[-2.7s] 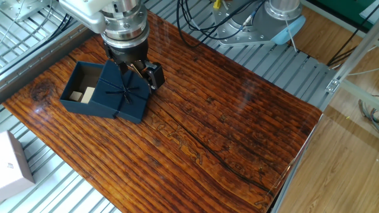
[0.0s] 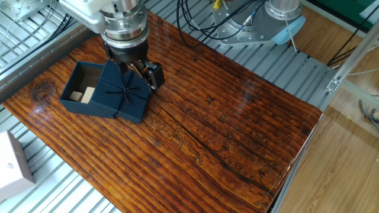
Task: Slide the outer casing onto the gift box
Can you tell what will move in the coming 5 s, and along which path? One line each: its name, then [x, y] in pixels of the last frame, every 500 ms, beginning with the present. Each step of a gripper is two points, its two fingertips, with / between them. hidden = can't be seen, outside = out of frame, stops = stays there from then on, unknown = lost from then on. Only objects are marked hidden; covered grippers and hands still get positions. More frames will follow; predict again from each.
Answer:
gripper: [152, 88]/[126, 71] [152, 88]/[126, 71] [152, 88]/[126, 71] [139, 98]/[125, 87] [133, 103]/[133, 102] [142, 100]/[141, 99] [146, 95]/[146, 95] [155, 93]/[154, 93] [155, 91]/[154, 91] [155, 88]/[154, 88] [160, 85]/[160, 85]

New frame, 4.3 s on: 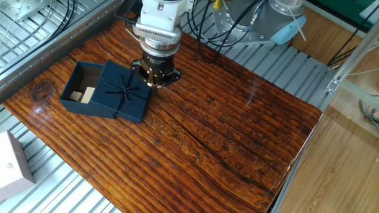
gripper: [154, 90]/[154, 90] [160, 85]/[160, 85] [159, 87]/[159, 86] [159, 92]/[158, 91] [158, 98]/[158, 97] [157, 100]/[157, 100] [155, 103]/[155, 102] [155, 104]/[154, 104] [154, 104]/[154, 103] [151, 103]/[151, 103] [147, 101]/[147, 101]

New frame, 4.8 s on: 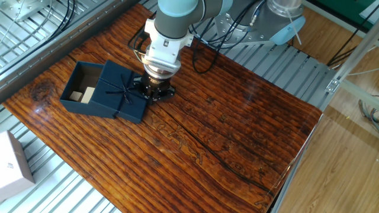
dark blue box lid with ribbon bow: [122, 91] [118, 90] [111, 88] [107, 87] [103, 86] [99, 85] [99, 85] [99, 85] [99, 85] [97, 85] [96, 85]
dark blue gift box base: [93, 90] [93, 90] [93, 90] [90, 90] [86, 90] [83, 89] [83, 89] [83, 89] [83, 89] [81, 89] [80, 89]
small wooden block: [76, 96] [76, 96] [76, 96] [72, 97] [69, 97] [66, 98] [66, 98] [66, 98] [66, 98] [64, 98] [63, 98]
gripper: [150, 102]/[149, 102] [146, 101]/[145, 101] [141, 97]/[140, 97] [137, 94]/[137, 94] [132, 89]/[131, 89] [133, 90]/[133, 90] [132, 92]/[132, 92] [131, 92]/[130, 92] [131, 92]/[130, 92] [130, 90]/[130, 90] [125, 85]/[125, 85]

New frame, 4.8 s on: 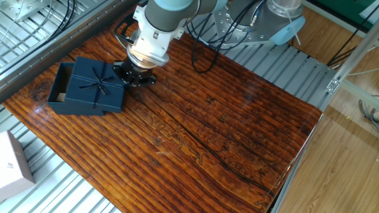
dark blue box lid with ribbon bow: [96, 85] [96, 85] [94, 85] [91, 85] [86, 84] [79, 84] [77, 84] [77, 84] [76, 84] [71, 83] [69, 82]
gripper: [128, 87]/[127, 86] [124, 84]/[123, 84] [129, 88]/[129, 88] [123, 89]/[123, 89] [119, 88]/[118, 88] [113, 86]/[112, 85] [107, 83]/[107, 83] [111, 86]/[111, 86] [113, 87]/[112, 87] [106, 86]/[106, 85] [100, 84]/[99, 83]

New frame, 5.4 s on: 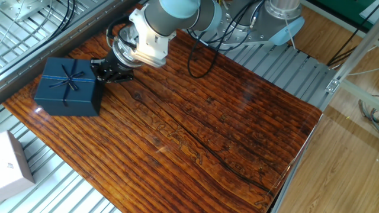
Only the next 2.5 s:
gripper: [97, 82]/[96, 82] [95, 80]/[95, 80] [98, 79]/[97, 79] [115, 85]/[115, 85] [124, 87]/[123, 87] [128, 89]/[128, 89]

